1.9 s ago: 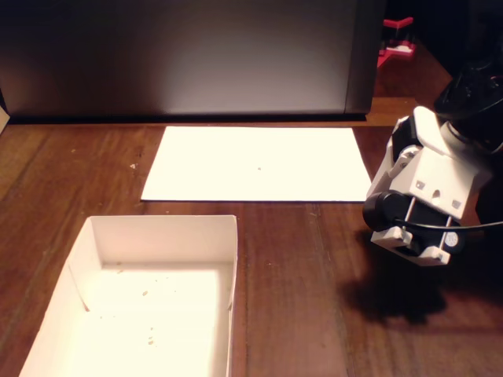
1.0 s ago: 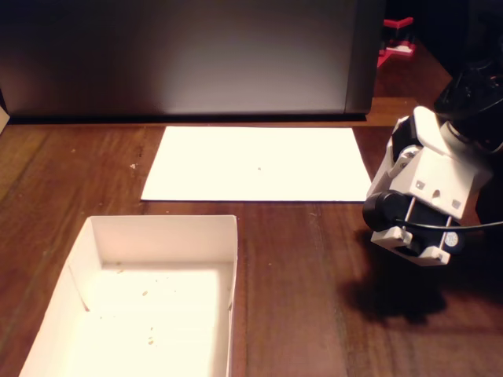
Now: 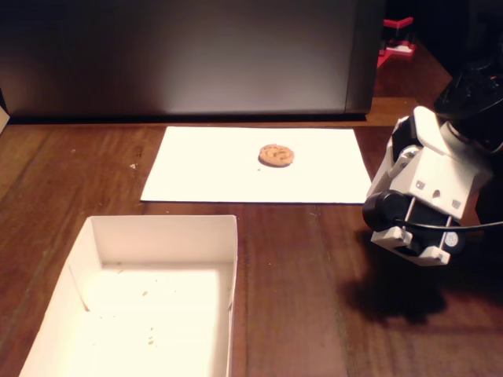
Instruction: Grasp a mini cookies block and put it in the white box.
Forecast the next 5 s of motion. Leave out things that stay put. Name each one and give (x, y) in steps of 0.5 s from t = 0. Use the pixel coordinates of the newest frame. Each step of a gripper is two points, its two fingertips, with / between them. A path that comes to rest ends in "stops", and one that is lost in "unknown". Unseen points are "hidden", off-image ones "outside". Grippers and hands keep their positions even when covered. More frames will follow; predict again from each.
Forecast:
mini chocolate chip cookie: hidden hidden hidden hidden hidden (283, 158) (235, 179) stops
gripper: (384, 239)/(384, 238) (384, 239)/(384, 238) (384, 239)/(384, 238) (384, 239)/(384, 238) (384, 239)/(384, 238) (384, 239)/(384, 238) (384, 239)/(384, 238) (384, 239)/(384, 238) (384, 239)/(384, 238) (361, 227)/(360, 227) (341, 159)/(341, 159)

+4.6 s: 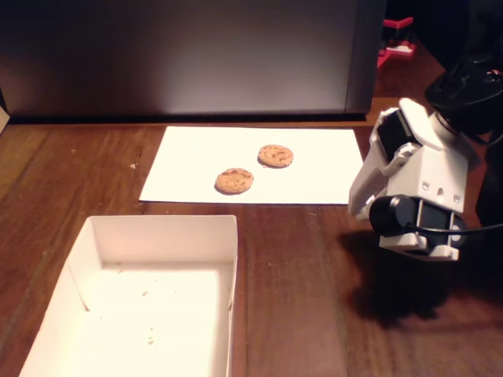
gripper: (353, 219)/(352, 219) (335, 135)/(335, 135) (313, 103)/(308, 100) (290, 105)/(282, 100) (289, 131)/(276, 125) (283, 146)/(257, 134) (287, 155)/(252, 142) (287, 170)/(251, 158) (286, 178)/(250, 166) (285, 174)/(250, 161) (284, 173)/(258, 164)

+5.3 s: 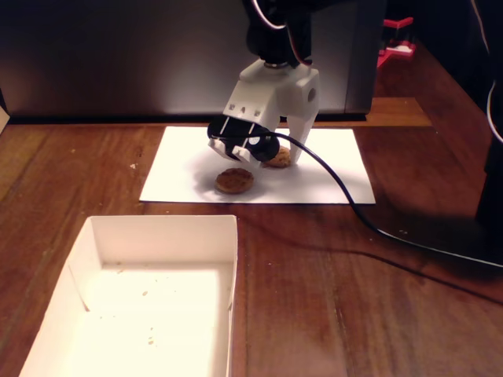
mini chocolate chip cookie: (275, 156) (275, 156) (271, 142) (248, 100) (208, 88) (171, 138) (144, 201) (147, 274) (161, 334) stops
gripper: (283, 173)/(260, 164) (281, 174)/(258, 165) (279, 171)/(256, 162) (245, 103)/(219, 88) (207, 97)/(168, 78) (191, 161)/(140, 145) (155, 239)/(100, 226) (157, 284)/(101, 274) (158, 285)/(76, 271) (173, 243)/(163, 241) (222, 139)/(210, 134)

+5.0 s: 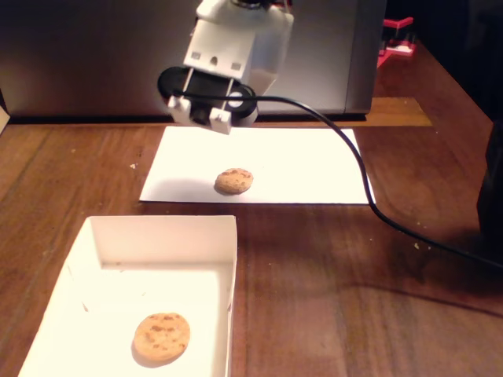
mini chocolate chip cookie: (234, 181) (234, 181) (234, 181) (234, 181) hidden hidden hidden hidden (231, 181) (231, 180) (229, 165)
gripper: (222, 139)/(210, 134) (233, 133)/(227, 131) (236, 140)/(187, 122) (248, 172)/(198, 159) (252, 191)/(205, 180) (252, 194)/(207, 183) (250, 199)/(206, 188) (247, 202)/(205, 192) (247, 201)/(214, 192) (248, 196)/(224, 189) (250, 193)/(227, 186)

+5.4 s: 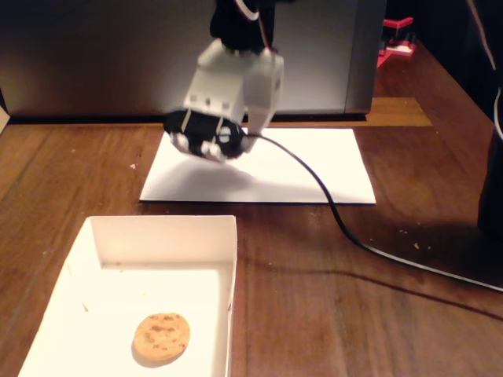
mini chocolate chip cookie: (162, 336) (162, 336) (162, 336) (162, 336) (162, 336) (157, 331) (148, 331) stops
mini chocolate chip cookie: (228, 146) (201, 82) (177, 108) (159, 173) hidden (168, 291) stops
gripper: (238, 168)/(214, 160) (206, 103)/(176, 89) (170, 105)/(129, 88) (165, 201)/(118, 193) (164, 243)/(120, 236) (170, 265)/(125, 261) (172, 268)/(97, 262) (186, 238)/(186, 238) (211, 108)/(210, 108) (272, 77)/(272, 77) (312, 120)/(312, 120)

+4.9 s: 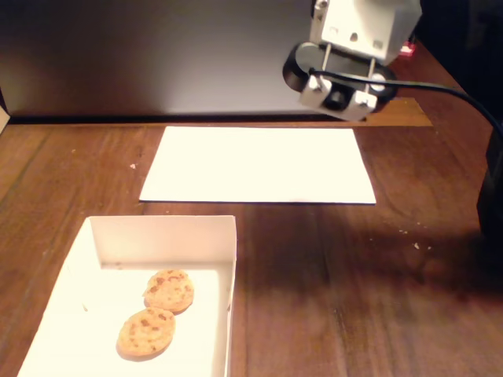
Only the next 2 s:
gripper: (307, 114)/(307, 114) (338, 149)/(338, 149) (358, 179)/(357, 179) (369, 202)/(369, 202) (365, 225)/(363, 224)

